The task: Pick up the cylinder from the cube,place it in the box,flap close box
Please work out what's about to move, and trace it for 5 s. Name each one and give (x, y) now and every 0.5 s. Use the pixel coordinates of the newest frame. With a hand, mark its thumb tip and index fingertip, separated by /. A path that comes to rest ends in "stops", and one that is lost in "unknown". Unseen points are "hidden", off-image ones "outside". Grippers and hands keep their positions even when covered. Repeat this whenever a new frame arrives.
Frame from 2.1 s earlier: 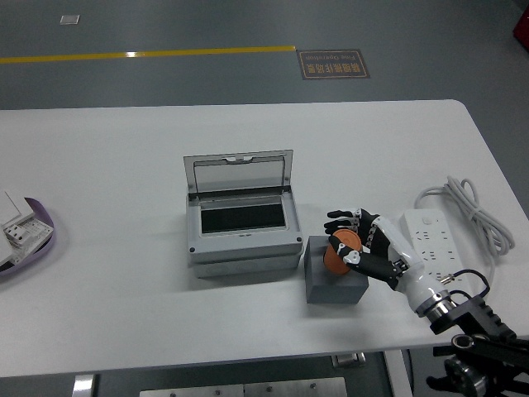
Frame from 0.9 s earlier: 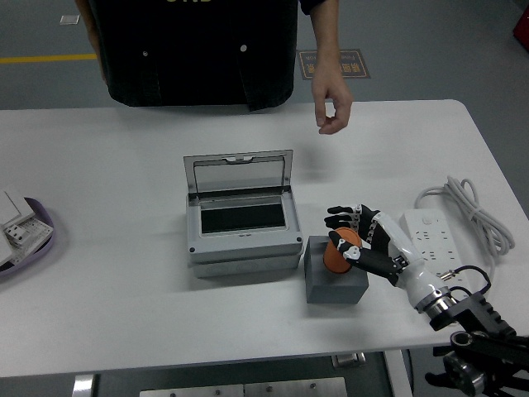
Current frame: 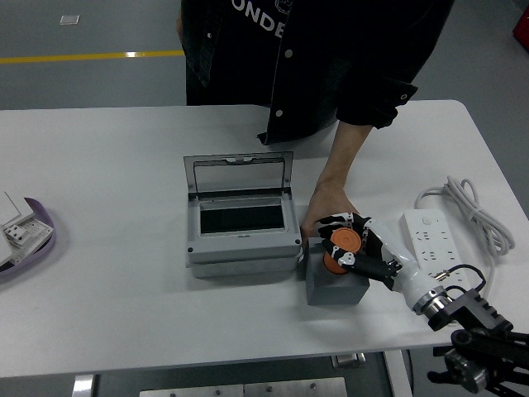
orange cylinder: (341, 251) (341, 251) (343, 248) (341, 236) stops
black and white robot hand: (323, 241)/(319, 221) (321, 244)/(318, 222) (329, 234)/(322, 222) (327, 209)/(319, 200) (289, 169)/(281, 165) (292, 160)/(284, 154) (320, 172)/(316, 159) (317, 207)/(320, 179) (311, 223)/(316, 190) (310, 228)/(315, 198) (310, 232)/(314, 203)
human hand on the left: outside outside outside (145, 69)/(141, 73) (127, 96)/(124, 102) (146, 99)/(141, 107) (150, 98)/(145, 107) stops
human hand on the right: (303, 241)/(355, 240) (303, 241)/(355, 240) (304, 226)/(362, 232) (309, 168)/(335, 182) (300, 150)/(328, 165) (309, 159)/(337, 176) (308, 163)/(326, 177) (307, 160)/(320, 174) (303, 161)/(317, 176) (299, 160)/(314, 177) (296, 159)/(311, 176)

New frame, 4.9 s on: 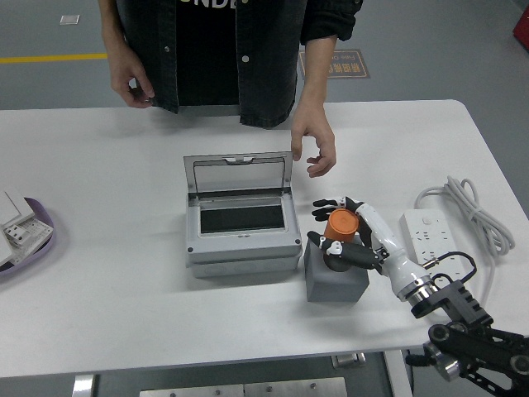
orange cylinder: (341, 233) (341, 233) (337, 219) (292, 191) (229, 200) (246, 206) (249, 212) (246, 215) hidden hidden hidden
black and white robot hand: (308, 234)/(313, 203) (319, 224)/(316, 202) (318, 206)/(311, 193) (267, 182)/(260, 177) (198, 202)/(188, 198) (222, 213)/(213, 198) (227, 221)/(218, 200) (222, 224)/(212, 201) (218, 223)/(215, 186) (226, 171)/(234, 118) (232, 162)/(242, 113)
human hand on the left: (152, 95)/(147, 106) (151, 95)/(146, 105) (152, 95)/(147, 105) (160, 105)/(152, 121) (199, 147)/(173, 190) (209, 151)/(182, 195) (212, 153)/(185, 197) stops
human hand on the right: (296, 159)/(311, 176) (298, 157)/(312, 174) (296, 156)/(313, 174) (287, 153)/(313, 176) (270, 151)/(294, 187) (269, 151)/(294, 189) (269, 151)/(293, 190) (270, 152)/(294, 191) (270, 153)/(294, 191) (270, 153)/(295, 191) (270, 153)/(298, 188)

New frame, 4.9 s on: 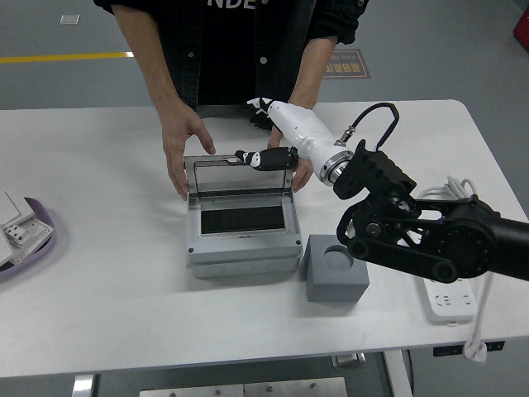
transparent box lid: (240, 174) (242, 198) (245, 215) stops
black and white robot hand: (236, 153)/(247, 103) (216, 197)/(219, 153) (222, 203)/(224, 170) (290, 122)/(299, 85) (348, 122)/(358, 99) (363, 146)/(375, 126) (364, 139)/(377, 119) (344, 133)/(356, 113) (372, 110)/(385, 92) (391, 123)/(400, 111) (331, 188)/(336, 172)
human hand on the left: (212, 152)/(185, 198) (212, 157)/(184, 198) (148, 93)/(112, 127) outside outside outside outside outside outside outside outside
human hand on the right: (270, 152)/(295, 190) (271, 154)/(311, 179) (241, 135)/(254, 147) outside outside outside outside outside outside outside outside

